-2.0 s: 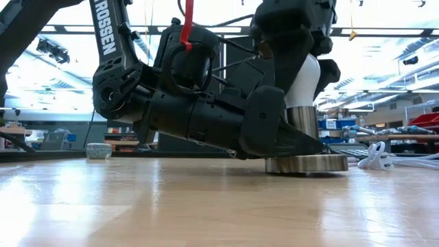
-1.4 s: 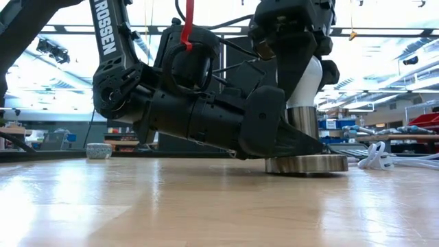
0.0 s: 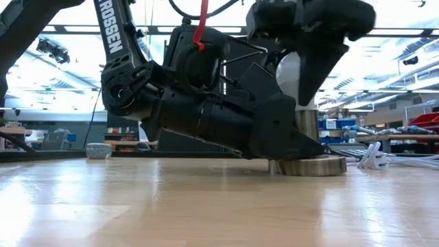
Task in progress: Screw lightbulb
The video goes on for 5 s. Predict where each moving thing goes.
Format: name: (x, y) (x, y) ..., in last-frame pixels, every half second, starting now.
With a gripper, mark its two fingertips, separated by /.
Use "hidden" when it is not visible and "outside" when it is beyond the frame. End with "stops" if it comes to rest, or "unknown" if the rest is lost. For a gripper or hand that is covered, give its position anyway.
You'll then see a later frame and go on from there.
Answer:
white light bulb: (299, 82) (305, 82) (304, 80) (310, 79) (310, 79) (310, 79) (310, 80) (310, 80) stops
robot's left gripper: (306, 162)/(320, 163) (313, 163)/(326, 165) (315, 163)/(327, 165) (315, 165)/(327, 168) (314, 167)/(326, 169) stops
robot's right gripper: (301, 104)/(282, 110) (316, 108)/(277, 106) (316, 107)/(273, 102) (332, 103)/(276, 103) (330, 99)/(290, 109) (296, 98)/(309, 114) (306, 104)/(318, 114) (343, 114)/(328, 108) (346, 81)/(330, 84) (352, 103)/(343, 107) (306, 102)/(306, 105)

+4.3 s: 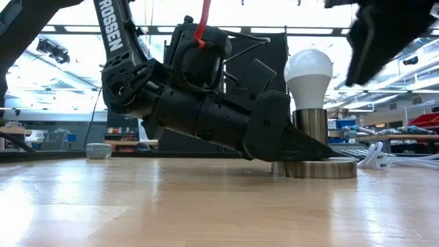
robot's right gripper: (360, 84)/(348, 86) (318, 108)/(317, 111) (318, 113)/(321, 114) (338, 114)/(333, 120) (304, 107)/(306, 112) (338, 115)/(344, 112) (321, 86)/(316, 99) (317, 96)/(314, 103) (326, 103)/(322, 113) (308, 112)/(309, 117) (333, 117)/(340, 115)

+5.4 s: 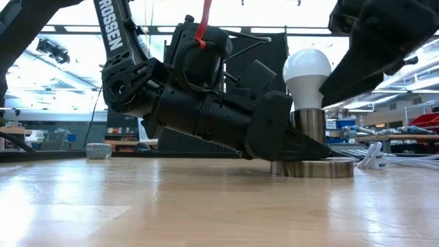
robot's right gripper: (323, 94)/(320, 106) (326, 109)/(332, 108) (317, 87)/(313, 101) (328, 118)/(336, 114) (312, 105)/(309, 113) (322, 111)/(328, 112) (314, 86)/(312, 100) (331, 114)/(334, 116) (326, 86)/(326, 104) (315, 85)/(326, 101) (298, 98)/(320, 110)

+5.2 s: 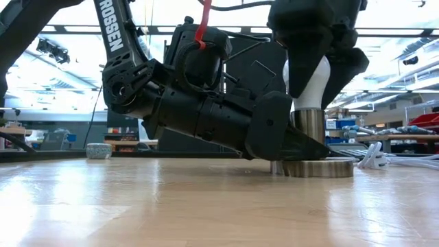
robot's right gripper: (295, 98)/(319, 110) (292, 97)/(307, 107) (300, 97)/(305, 106) (323, 103)/(293, 102) (327, 105)/(288, 100) (326, 99)/(286, 100) (316, 95)/(301, 104) (307, 93)/(321, 108) (290, 88)/(313, 102) (289, 92)/(309, 103) (285, 96)/(302, 102)

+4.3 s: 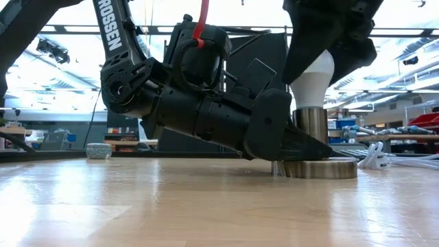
robot's right gripper: (288, 84)/(310, 97) (285, 96)/(305, 104) (288, 97)/(301, 102) (288, 98)/(301, 101) (294, 103)/(299, 101) (302, 104)/(295, 98) (324, 112)/(297, 110) (338, 106)/(308, 107) (391, 120)/(348, 117) (347, 107)/(336, 98) (314, 105)/(314, 99)

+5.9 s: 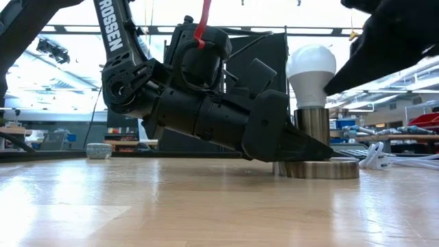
white light bulb: (311, 78) (331, 111) (350, 144) hidden hidden (280, 149) (274, 149) (254, 150) (232, 150) (210, 150) (192, 150)
brushed metal lamp base: (314, 147) (314, 147) (314, 147) (315, 147) (300, 147) (300, 147) (300, 147) (300, 147) (303, 147) (305, 147) (307, 147)
robot's left gripper: (315, 170)/(327, 173) (315, 170)/(327, 173) (315, 170)/(327, 173) (314, 162)/(332, 162) (295, 152)/(310, 154) (269, 145)/(282, 144) (222, 145)/(233, 154) (189, 162)/(197, 169) (169, 140)/(174, 140) (171, 137)/(178, 135) (170, 134)/(176, 131)
robot's right gripper: (328, 93)/(325, 93) (324, 103)/(327, 101) (342, 106)/(343, 106) (351, 119)/(362, 120) (360, 128)/(373, 125) (333, 139)/(342, 137) (302, 149)/(307, 150) (266, 158)/(269, 157) (232, 140)/(233, 142) (226, 142)/(225, 142) (208, 148)/(208, 146)

